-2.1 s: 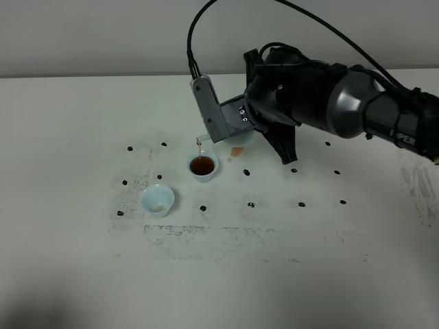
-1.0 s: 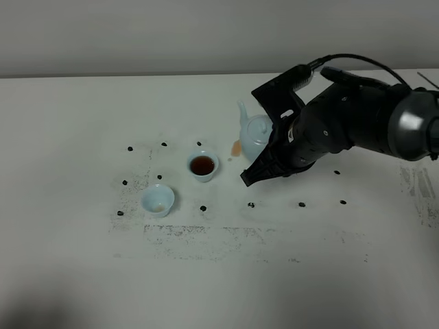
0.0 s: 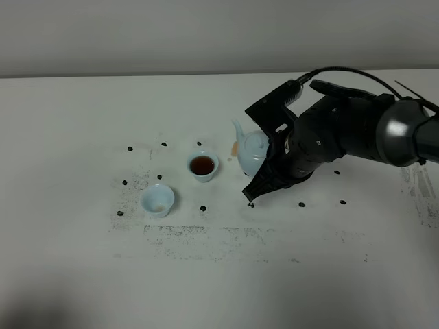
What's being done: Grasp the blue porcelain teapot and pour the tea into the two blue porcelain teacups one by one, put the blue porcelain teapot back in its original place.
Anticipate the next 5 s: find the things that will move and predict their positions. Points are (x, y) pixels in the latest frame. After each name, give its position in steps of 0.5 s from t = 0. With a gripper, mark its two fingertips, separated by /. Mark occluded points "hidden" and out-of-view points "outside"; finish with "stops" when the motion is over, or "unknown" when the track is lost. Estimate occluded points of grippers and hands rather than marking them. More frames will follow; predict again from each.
pale blue porcelain teapot: (257, 153) (218, 181) (210, 188) (215, 179) (208, 181) (204, 181) (200, 180) (196, 181) (195, 186) stops
black robot gripper: (274, 177)/(279, 173) (244, 197)/(247, 191) (238, 198)/(240, 192) (243, 186)/(244, 179) (236, 188)/(236, 182) (232, 187)/(232, 181) (228, 186)/(227, 180) (224, 187)/(223, 180) (221, 190)/(219, 184) (219, 187)/(218, 181) (217, 186)/(215, 179)

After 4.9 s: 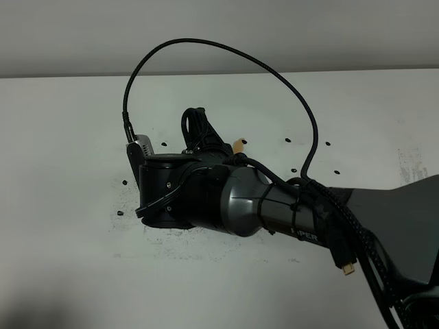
pale blue porcelain teapot: (192, 184) (191, 184) (191, 184) (190, 184) (190, 184) (189, 184) (189, 183) (189, 183) (189, 183) (188, 183) (180, 183)
black robot gripper: (217, 186)/(215, 180) (217, 185)/(215, 179) (216, 185)/(214, 179) (215, 184)/(213, 178) (215, 184)/(212, 177) (215, 183)/(212, 177) (214, 182)/(211, 175) (214, 182)/(211, 175) (214, 182)/(211, 175) (213, 182)/(211, 176) (207, 188)/(206, 182)

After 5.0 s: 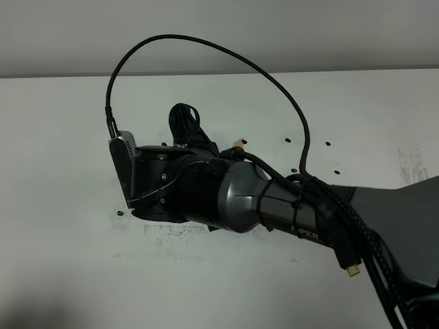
pale blue porcelain teapot: (180, 183) (179, 178) (183, 214) (182, 229) (183, 207) (227, 184) (271, 165) (290, 177) (296, 182) (297, 185) (298, 188)
black robot gripper: (207, 188)/(206, 182) (202, 193)/(205, 187) (203, 236)/(208, 231) (201, 251)/(206, 247) (203, 230)/(208, 225) (244, 208)/(249, 204) (286, 190)/(292, 186) (303, 202)/(309, 198) (309, 207)/(315, 203) (310, 210)/(315, 207) (311, 214)/(316, 210)

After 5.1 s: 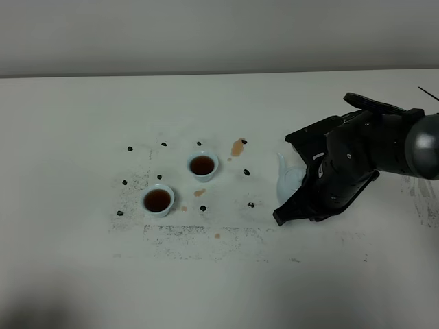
black robot gripper: (311, 215)/(316, 211) (306, 218)/(328, 213) (305, 217)/(335, 211) (305, 211)/(336, 205) (317, 191)/(347, 182) (434, 222)/(435, 212) outside outside outside outside outside

